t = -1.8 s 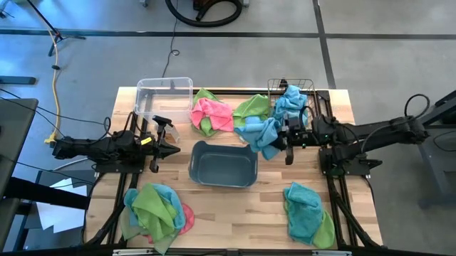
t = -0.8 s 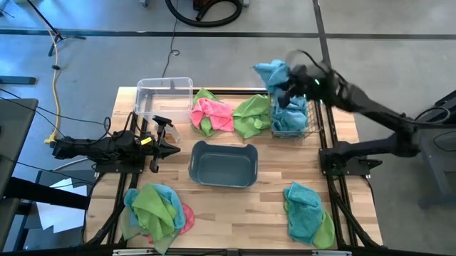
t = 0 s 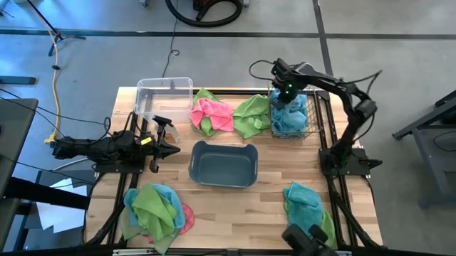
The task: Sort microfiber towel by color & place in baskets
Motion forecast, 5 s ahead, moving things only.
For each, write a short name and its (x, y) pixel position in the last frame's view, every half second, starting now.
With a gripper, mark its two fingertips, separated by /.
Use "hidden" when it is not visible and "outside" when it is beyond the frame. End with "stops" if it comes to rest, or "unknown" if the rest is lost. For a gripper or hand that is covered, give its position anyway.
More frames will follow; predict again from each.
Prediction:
robot's left gripper: (180, 151)/(180, 151) (180, 151)/(180, 151) (180, 151)/(180, 151) (180, 151)/(180, 151) (180, 151)/(180, 151) (176, 145)/(176, 145) (163, 142)/(163, 142) (157, 140)/(157, 141) (182, 167)/(177, 175) (159, 197)/(157, 211) (155, 199)/(153, 213)
robot's right gripper: (283, 102)/(284, 102) (282, 105)/(285, 102) (287, 102)/(295, 94) (286, 97)/(294, 89) (287, 94)/(294, 86) (261, 125)/(263, 119) (256, 129)/(257, 121) (256, 130)/(258, 122) (258, 129)/(260, 120) (264, 137)/(268, 126) (265, 139)/(269, 127)

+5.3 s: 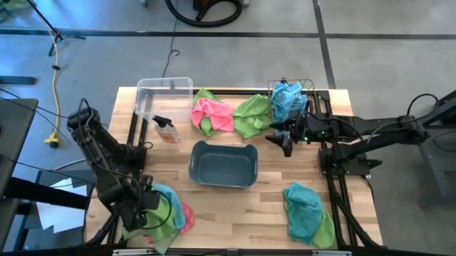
bright green towel: (154, 211) (155, 213) (155, 214) (178, 188) (201, 162) (216, 143) (216, 139) (210, 116) (194, 86) (174, 87) (169, 92)
robot's left gripper: (149, 196)/(146, 210) (152, 198)/(148, 209) (149, 210)/(149, 211) (161, 189)/(161, 189) (186, 147)/(186, 147) (210, 132)/(210, 132) (209, 121)/(209, 121) (202, 95)/(202, 95) (177, 51)/(177, 51) (165, 66)/(165, 66) (164, 88)/(164, 88)
robot's right gripper: (265, 137)/(269, 126) (265, 134)/(270, 125) (265, 134)/(270, 123) (265, 134)/(270, 123) (264, 131)/(268, 120) (263, 127)/(266, 116) (263, 127)/(266, 116) (263, 127)/(266, 116) (263, 125)/(266, 114) stops

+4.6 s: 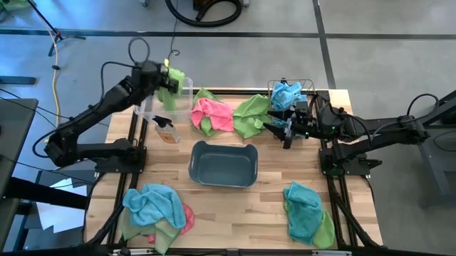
bright green towel: (170, 87) (169, 94) (168, 98) (168, 98) (170, 103) stops
robot's left gripper: (166, 73)/(166, 73) (162, 94)/(162, 94) (160, 103)/(160, 103) (156, 95)/(156, 95) (154, 95)/(161, 98) (161, 78)/(170, 83) (168, 88)/(173, 94) (183, 110)/(181, 117) (187, 120)/(188, 133) (176, 158)/(174, 169) (154, 191)/(152, 202)

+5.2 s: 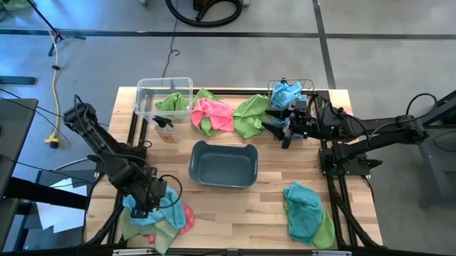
light blue towel: (155, 206) (155, 206) (155, 203) (156, 200) (175, 165) (192, 147) (205, 132) (213, 118) (214, 116) (215, 118) (228, 115)
robot's left gripper: (153, 191)/(151, 204) (153, 189)/(152, 202) (154, 196)/(154, 198) (148, 202)/(148, 202) (161, 157)/(161, 157) (185, 132)/(185, 132) (207, 113)/(207, 113) (211, 96)/(211, 96) (219, 98)/(219, 98) (219, 96)/(219, 98) (205, 95)/(206, 107)
robot's right gripper: (261, 123)/(265, 112) (261, 125)/(264, 114) (261, 125)/(264, 114) (261, 125)/(264, 114) (262, 123)/(263, 112) (249, 130)/(248, 116) (229, 134)/(230, 117) (216, 125)/(221, 109) (212, 127)/(216, 111) (213, 119)/(214, 118) (223, 117)/(223, 117)

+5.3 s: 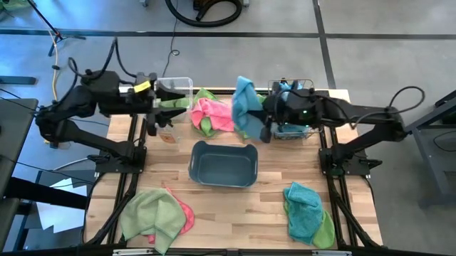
light blue towel: (247, 108) (291, 123) (295, 102) (296, 105) (295, 113) stops
robot's left gripper: (185, 96)/(186, 108) (196, 115)/(198, 125) (197, 110)/(199, 119) (197, 110)/(199, 120) (197, 110)/(199, 122) (197, 110)/(199, 121) (196, 107)/(199, 118) (195, 106)/(199, 118) (195, 105)/(198, 117) (193, 102)/(197, 115) (189, 96)/(195, 108)
robot's right gripper: (245, 110)/(245, 109) (282, 118)/(282, 118) (296, 82)/(296, 82) (286, 94)/(286, 94) (291, 110)/(291, 110) (287, 121)/(287, 121) (287, 122)/(287, 121) (292, 116)/(295, 108) (293, 104)/(297, 95) (288, 100)/(288, 99) (286, 116)/(286, 116)

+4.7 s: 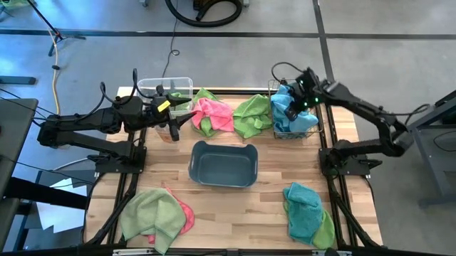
robot's left gripper: (191, 99)/(196, 111) (190, 96)/(195, 108) (189, 96)/(195, 108) (189, 96)/(195, 108) (193, 102)/(197, 114) (194, 108)/(195, 119) (179, 164)/(177, 175) (155, 199)/(160, 208) (156, 210)/(164, 217) (156, 211)/(164, 217) (160, 213)/(160, 213)
robot's right gripper: (287, 109)/(287, 109) (287, 121)/(287, 121) (288, 105)/(288, 105) (279, 85)/(279, 85) (263, 107)/(263, 107) (251, 106)/(251, 106) (251, 106)/(251, 106) (252, 111)/(252, 111) (253, 113)/(253, 113) stops

